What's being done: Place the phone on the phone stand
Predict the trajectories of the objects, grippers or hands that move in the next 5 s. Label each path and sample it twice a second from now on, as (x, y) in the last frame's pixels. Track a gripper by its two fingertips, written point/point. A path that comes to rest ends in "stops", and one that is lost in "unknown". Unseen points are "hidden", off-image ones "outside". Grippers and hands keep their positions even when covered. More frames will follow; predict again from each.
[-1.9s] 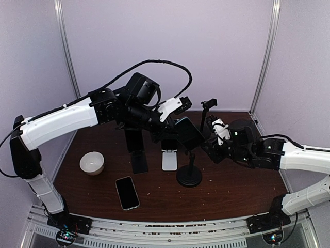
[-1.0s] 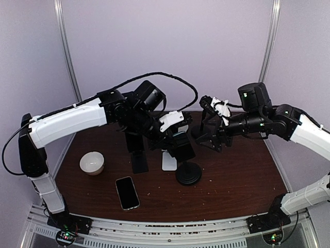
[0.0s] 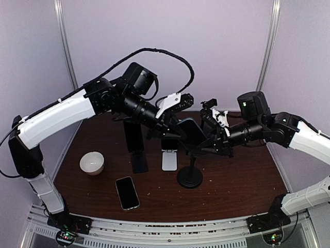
teal phone: (192, 133) (194, 126) (196, 118) (195, 120) (194, 122) (194, 125) (194, 128) (193, 131) (191, 133) (188, 135) (189, 135)
left gripper: (186, 137)/(188, 133) (193, 130)/(193, 127) (200, 123)/(198, 120) (200, 123)/(198, 120) (198, 124)/(196, 122) (197, 127)/(195, 124) (197, 129)/(194, 127) (196, 132)/(193, 130) (195, 134)/(192, 131) (192, 136)/(189, 134) (193, 136)/(190, 134)
right gripper: (198, 148)/(205, 135) (198, 140)/(203, 132) (198, 133)/(201, 130) (201, 137)/(206, 133) (204, 144)/(213, 136) (206, 148)/(215, 140) (204, 147)/(210, 142) (203, 147)/(206, 144) stops

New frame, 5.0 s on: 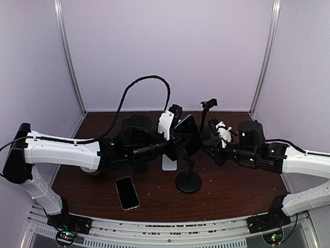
teal phone: (189, 135) (189, 135) (193, 140) (196, 146) (197, 148) (196, 148) (196, 148) (197, 148) (199, 149) (201, 150) (187, 149)
black round-base clamp phone stand: (189, 173) (189, 173) (189, 173) (190, 173) (190, 173) (189, 173) (189, 173) (190, 173) (191, 174) (193, 175) (187, 164)
left gripper: (193, 136)/(190, 134) (194, 137)/(191, 135) (196, 143)/(193, 140) (198, 149)/(195, 146) (198, 152)/(196, 148) (198, 152)/(195, 148) (197, 152)/(194, 148) (197, 153)/(195, 149) (198, 153)/(196, 149) (202, 153)/(199, 150) (189, 156)/(187, 151)
right gripper: (201, 148)/(204, 146) (202, 148)/(205, 145) (203, 148)/(206, 145) (205, 147)/(208, 144) (205, 148)/(208, 144) (205, 148)/(208, 145) (205, 149)/(208, 145) (206, 149)/(209, 145) (208, 150)/(211, 146) (211, 151)/(214, 147) (215, 162)/(218, 158)

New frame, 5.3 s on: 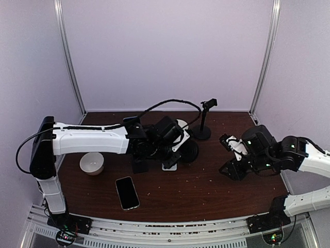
teal phone: (173, 147) (167, 142) (160, 139) (143, 144) (137, 142) (137, 136) (146, 139) (151, 143) (152, 141) stops
black round-base clamp phone stand: (181, 154) (174, 157) (168, 159) (168, 158) (171, 166) (180, 169) (191, 166) (197, 170) (202, 171) stops
left gripper: (176, 159)/(175, 153) (167, 154)/(166, 149) (156, 151)/(156, 146) (143, 153)/(142, 148) (139, 147)/(137, 143) (140, 140)/(138, 137) (148, 143)/(146, 140) (153, 147)/(151, 143) (154, 145)/(152, 141) stops
right gripper: (219, 171)/(222, 167) (201, 162)/(204, 157) (185, 155)/(188, 147) (180, 157)/(179, 146) (186, 166)/(186, 156) (196, 177)/(196, 168) (203, 183)/(201, 172) (207, 189)/(205, 173) (224, 185)/(222, 166) (236, 162)/(235, 150) (228, 152)/(228, 148)

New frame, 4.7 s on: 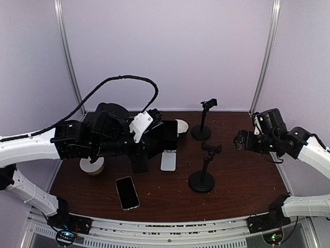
teal phone: (154, 141) (153, 140) (154, 141) (159, 146) (160, 146) (158, 148) (162, 160) (163, 166) (166, 148) (172, 148) (178, 151)
black round-base clamp phone stand: (204, 172) (204, 173) (204, 173) (204, 173) (204, 173) (200, 177) (191, 189) (181, 190) stops
left gripper: (156, 144)/(154, 140) (155, 143)/(153, 140) (156, 144)/(154, 141) (162, 148)/(160, 145) (162, 149)/(160, 145) (161, 151)/(159, 148) (164, 164)/(163, 160) (165, 171)/(163, 166) (169, 152)/(167, 148) (176, 152)/(173, 149) (182, 155)/(179, 152)
right gripper: (235, 145)/(234, 139) (221, 157)/(223, 155) (235, 127)/(237, 124) (211, 150)/(211, 144) (208, 152)/(208, 146) (202, 156)/(201, 151) (189, 175)/(183, 169) (184, 174)/(177, 170) (194, 167)/(206, 156) (187, 174)/(194, 169) (189, 174)/(194, 170)

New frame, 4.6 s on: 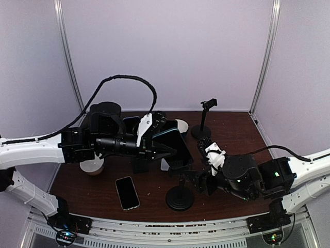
teal phone: (173, 148) (178, 151) (183, 154) (182, 155) (179, 156) (179, 157) (182, 158) (185, 166) (187, 168) stops
left gripper: (177, 152)/(174, 149) (182, 155)/(180, 152) (187, 158)/(184, 155) (186, 159)/(184, 156) (183, 160)/(180, 157) (183, 160)/(181, 157) (186, 161)/(183, 158) (189, 170)/(186, 166) (190, 172)/(187, 168) stops
right gripper: (186, 175)/(191, 171) (190, 174)/(194, 170) (193, 173)/(197, 169) (194, 173)/(197, 169) (193, 173)/(196, 170) (192, 172)/(196, 169) (194, 171)/(198, 168) (196, 170)/(200, 167) stops

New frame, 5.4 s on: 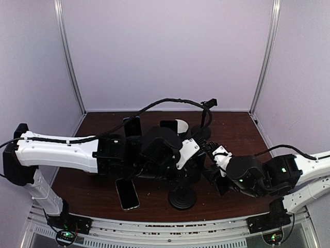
teal phone: (192, 168) (191, 158) (180, 147) (184, 139) (193, 138) (194, 139) (197, 138) (214, 137) (235, 133) (246, 139) (246, 139)
black round-base clamp phone stand: (184, 190) (183, 184) (183, 173) (184, 169) (186, 167) (187, 167) (188, 167) (200, 164) (221, 160) (231, 164) (232, 165)
left gripper: (193, 174)/(190, 171) (192, 165)/(189, 161) (183, 173)/(180, 164) (179, 177)/(178, 167) (164, 180)/(167, 171) (170, 169)/(172, 162) (192, 153)/(191, 147) (206, 149)/(205, 144) (226, 144)/(226, 139) (236, 150)/(236, 145) (219, 144)/(214, 134)
right gripper: (202, 173)/(206, 169) (197, 185)/(207, 174) (204, 177)/(217, 164) (201, 175)/(215, 164) (195, 168)/(208, 159) (199, 170)/(210, 161) (203, 164)/(215, 153) (221, 148)/(234, 137) (257, 124)/(269, 114) (255, 124)/(267, 114) (259, 98)/(263, 96)

